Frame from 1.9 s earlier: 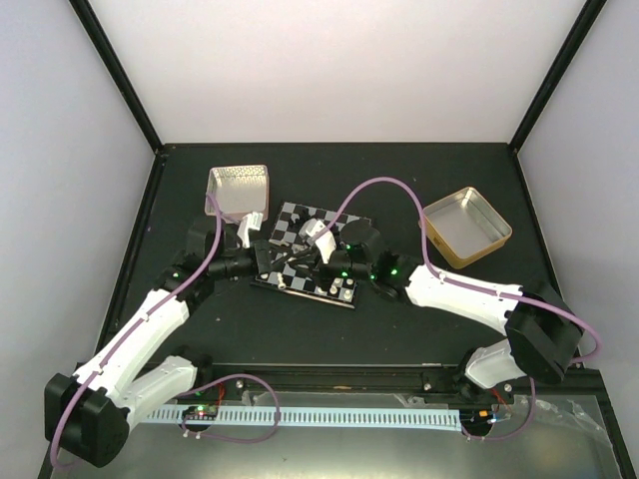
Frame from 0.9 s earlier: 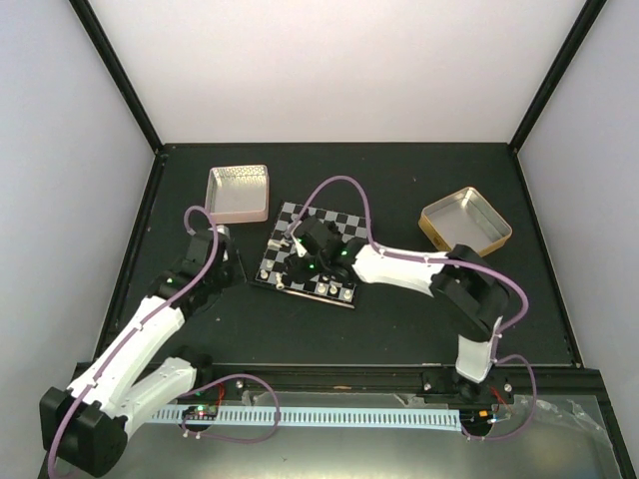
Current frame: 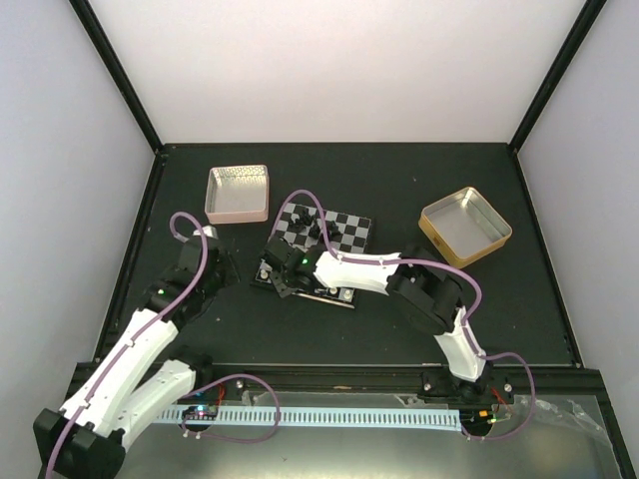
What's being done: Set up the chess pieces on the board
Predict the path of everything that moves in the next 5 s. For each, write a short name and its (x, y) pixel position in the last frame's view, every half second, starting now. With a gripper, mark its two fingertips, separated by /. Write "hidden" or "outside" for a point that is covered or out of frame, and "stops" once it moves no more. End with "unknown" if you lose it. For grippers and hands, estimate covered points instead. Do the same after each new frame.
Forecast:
left gripper: (236, 269)/(238, 280) (255, 271)/(254, 283) (280, 276)/(278, 288) (285, 274)/(283, 286) (286, 273)/(284, 284) (285, 273)/(283, 284) (285, 276)/(283, 285) (286, 277)/(284, 286) (285, 269)/(283, 278) (304, 247)/(302, 255) (312, 249)/(311, 255)
right gripper: (277, 286)/(284, 296) (296, 292)/(303, 302) (305, 279)/(311, 290) (307, 278)/(312, 289) (308, 277)/(313, 289) (310, 275)/(315, 287) (310, 275)/(315, 287) (310, 275)/(315, 287) (318, 276)/(322, 289) (315, 258)/(317, 269) (310, 255)/(311, 265)

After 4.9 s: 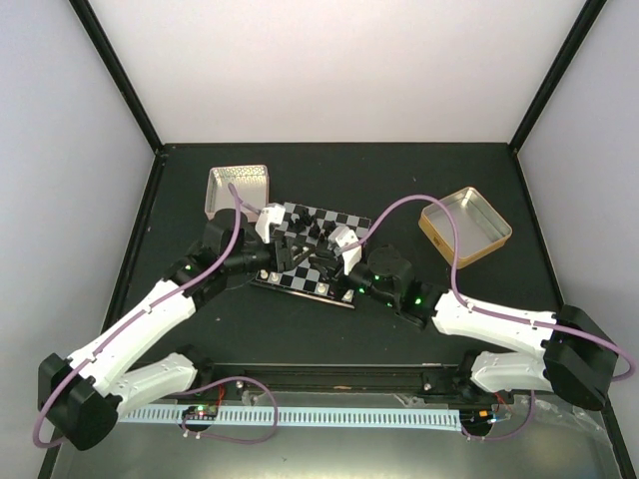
tall white chess piece: (309, 250) (307, 255) (307, 256) (299, 265) hidden hidden hidden (309, 283) stops
left gripper: (312, 247)/(310, 253) (312, 252)/(311, 258) (303, 252)/(302, 258) (300, 264)/(297, 272) (310, 284)/(304, 290) (313, 285)/(306, 290) (313, 285)/(305, 290) (301, 266)/(295, 273) (286, 248)/(279, 255) (281, 244)/(271, 249) (280, 244)/(271, 248)
right gripper: (310, 255)/(312, 264) (309, 257)/(311, 267) (310, 266)/(318, 279) (335, 261)/(342, 281) (347, 259)/(352, 282) (351, 259)/(355, 284) (352, 259)/(356, 284) (352, 259)/(356, 284) (350, 263)/(354, 286) (346, 265)/(352, 289) (345, 266)/(351, 289)

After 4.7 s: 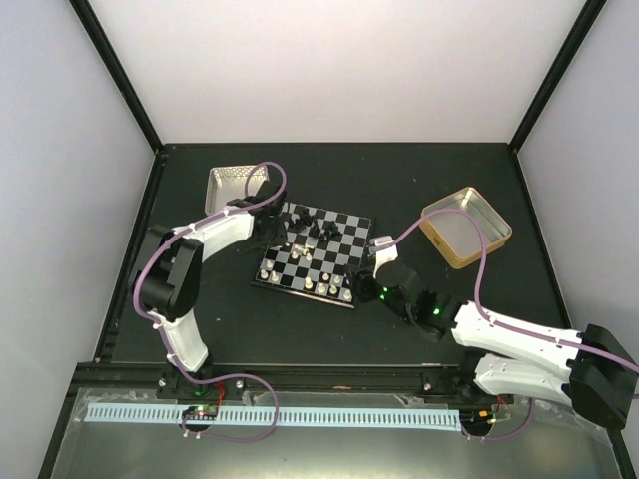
white chess bishop: (275, 246) (275, 247) (275, 247) (276, 247) (281, 247) (290, 248) (298, 249) (298, 249) (298, 249) (295, 247) hidden
left gripper: (281, 244)/(271, 249) (280, 244)/(271, 248) (279, 244)/(271, 248) (280, 244)/(273, 248) (285, 243)/(281, 250) (292, 245)/(290, 251) (296, 246)/(295, 251) (295, 246)/(294, 251) (295, 246)/(294, 252) (284, 241)/(283, 254) (245, 238)/(247, 259)
right gripper: (345, 265)/(351, 289) (345, 266)/(351, 289) (345, 266)/(351, 289) (335, 266)/(342, 288) (309, 266)/(316, 283) (292, 258)/(301, 274) (294, 253)/(300, 269) (294, 253)/(299, 266) (295, 251)/(297, 258) (296, 249)/(295, 255) (292, 269)/(299, 277)

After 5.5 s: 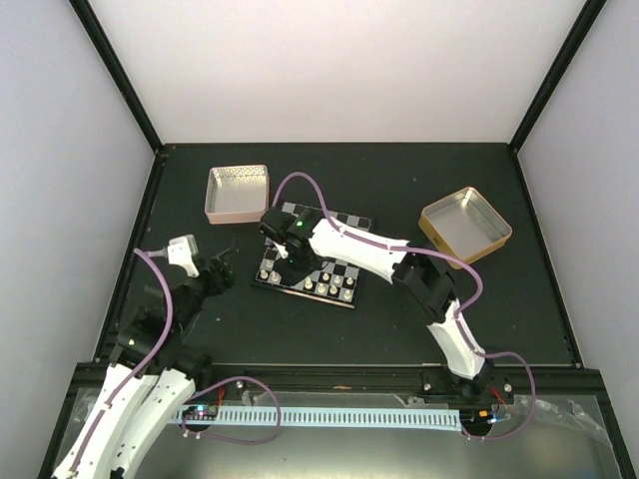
left gripper: (231, 249)/(234, 266) (223, 249)/(228, 267) (227, 249)/(231, 267) (229, 249)/(233, 268) (231, 249)/(234, 268) (233, 249)/(236, 268) (234, 249)/(237, 268) (234, 249)/(237, 268) (235, 249)/(238, 268) (258, 252)/(260, 270) (289, 256)/(288, 271)
right gripper: (283, 278)/(290, 282) (283, 285)/(290, 288) (280, 282)/(290, 286) (278, 274)/(289, 278) (276, 264)/(287, 266) (274, 253)/(285, 255) (275, 251)/(286, 251) (276, 251)/(284, 250) (276, 249)/(282, 249) (283, 243)/(288, 246) (292, 237)/(296, 243)

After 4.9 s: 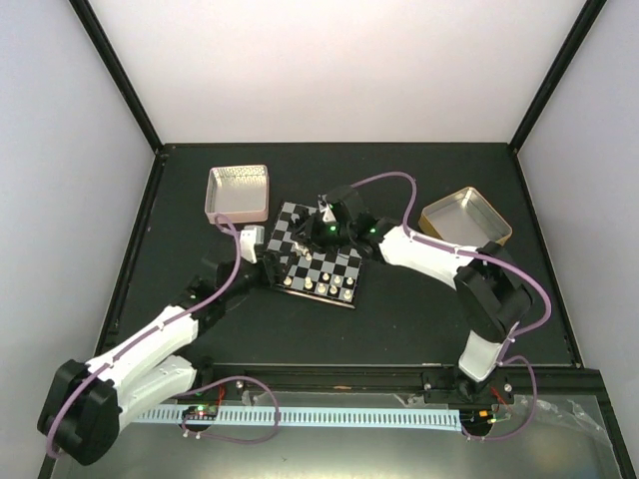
left gripper: (286, 256)/(287, 271) (299, 252)/(293, 268) (297, 250)/(293, 266) (297, 250)/(293, 266) (299, 255)/(293, 269) (302, 260)/(298, 270) (296, 250)/(301, 260) (295, 246)/(300, 255) (295, 246)/(300, 254) stops
right gripper: (293, 237)/(297, 242) (289, 239)/(293, 245) (289, 237)/(293, 243) (289, 236)/(293, 242) (290, 236)/(294, 243) (298, 251)/(300, 257) (298, 250)/(300, 256) (297, 243)/(298, 249) (297, 243)/(298, 249) (297, 243)/(298, 250) (299, 240)/(302, 254)

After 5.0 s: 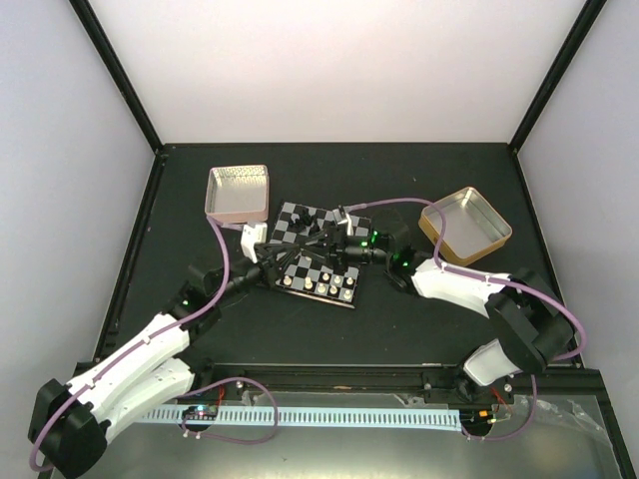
white chess pawn: (295, 246) hidden hidden hidden hidden hidden hidden hidden hidden (281, 267) (281, 267)
left gripper: (298, 245)/(299, 250) (286, 254)/(284, 260) (287, 261)/(280, 264) (285, 265)/(278, 267) (285, 265)/(278, 267) (285, 266)/(278, 268) (285, 266)/(277, 268) (286, 265)/(276, 267) (285, 264)/(275, 266) (275, 256)/(267, 262) (248, 246)/(246, 265)
right gripper: (300, 239)/(303, 254) (334, 230)/(337, 241) (349, 233)/(353, 246) (349, 235)/(353, 248) (348, 236)/(353, 249) (348, 237)/(353, 250) (347, 238)/(352, 251) (347, 239)/(352, 252) (343, 239)/(349, 252) (327, 240)/(334, 254) (309, 251)/(319, 263)

